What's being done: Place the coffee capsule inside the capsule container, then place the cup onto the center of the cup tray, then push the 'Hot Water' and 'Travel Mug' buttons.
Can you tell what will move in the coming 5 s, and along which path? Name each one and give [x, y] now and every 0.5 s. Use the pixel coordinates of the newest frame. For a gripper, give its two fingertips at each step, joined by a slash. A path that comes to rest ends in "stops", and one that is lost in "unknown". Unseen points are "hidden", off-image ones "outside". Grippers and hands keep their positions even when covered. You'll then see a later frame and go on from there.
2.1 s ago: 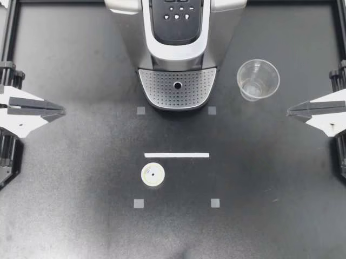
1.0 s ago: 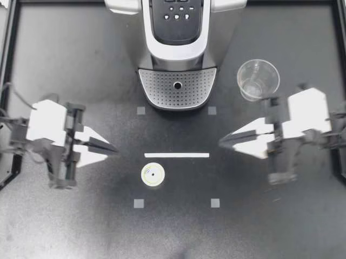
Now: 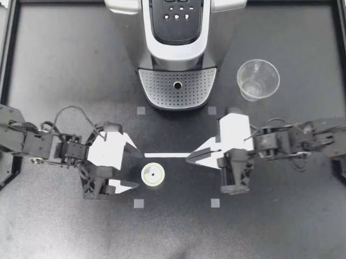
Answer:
coffee machine lid: [176, 27] [176, 27] [176, 27] [176, 27] [176, 27] [176, 27] [176, 27] [176, 27] [176, 27] [176, 23] [176, 12]
robot's left gripper: [144, 154]/[139, 190] [150, 156]/[146, 191] [157, 160]/[151, 196] [157, 161]/[152, 196] [160, 164]/[155, 194] [160, 168]/[157, 190] [158, 164]/[154, 188] stops
robot's right gripper: [189, 159]/[189, 157] [177, 167]/[177, 165] [172, 172]/[172, 170] [167, 173]/[167, 171] [166, 174]/[166, 172] [167, 174]/[166, 172] [177, 140]/[177, 137] [198, 78]/[198, 76] [192, 60]/[192, 58] [195, 45]/[196, 43] [203, 1]/outside

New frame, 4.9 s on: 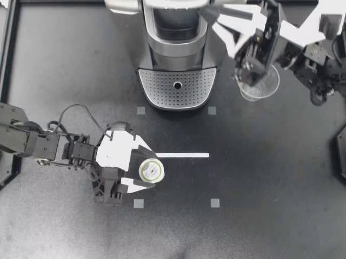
white coffee capsule: [152, 171] [152, 171] [152, 171] [161, 166] [165, 130] [167, 79] [170, 62] [173, 59] [176, 52] [177, 49] [177, 49]
coffee machine lid: [176, 13] [176, 9] [176, 5] stops
robot's left gripper: [158, 162]/[155, 186] [158, 162]/[155, 186] [159, 162]/[156, 186] [167, 158]/[162, 184] [170, 113]/[165, 144] [173, 61]/[168, 92] [175, 46]/[171, 76] [180, 47]/[176, 76] [181, 34]/[177, 75] [181, 34]/[178, 77] [157, 76]/[160, 121]
robot's right gripper: [205, 7]/[206, 5] outside outside outside outside outside outside outside outside outside outside

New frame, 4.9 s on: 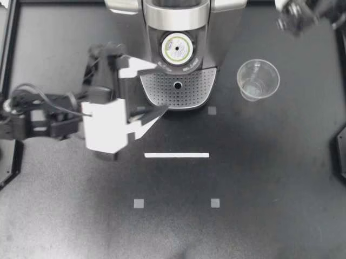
coffee machine lid: [176, 3] [176, 3] [176, 5] [176, 10] [176, 16] [176, 23] [176, 27] stops
robot's left gripper: [162, 68]/[165, 114] [139, 91]/[143, 134] [132, 89]/[136, 133] [132, 89]/[136, 133] [132, 89]/[136, 133] [133, 90]/[137, 133] [134, 93]/[137, 136] [133, 98]/[137, 140] [134, 100]/[138, 142] stops
robot's right gripper: outside outside outside outside outside [196, 10]/[197, 9] [240, 14]/[241, 13] [285, 62]/[286, 62] [291, 76]/[296, 76] [277, 80]/[292, 81] [275, 80]/[286, 81]

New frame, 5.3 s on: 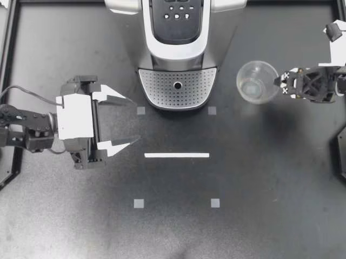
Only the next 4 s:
clear plastic cup: [257, 83] [234, 81] [211, 80] [201, 79] [190, 78] [180, 77] stops
robot's left gripper: [135, 102]/[138, 143] [135, 102]/[138, 143] [135, 102]/[138, 143] [134, 103]/[138, 143] [133, 103]/[137, 143] [133, 103]/[137, 143] [131, 104]/[136, 144] [130, 112]/[135, 147] [138, 133]/[137, 159]
robot's right gripper: [279, 80]/[283, 80] [268, 82]/[269, 83] [228, 73]/[230, 73] [208, 69]/[210, 69] [203, 69]/[205, 69] [197, 68]/[206, 68] [205, 68]/[216, 68] [226, 103]/[233, 93] [225, 133]/[226, 115]

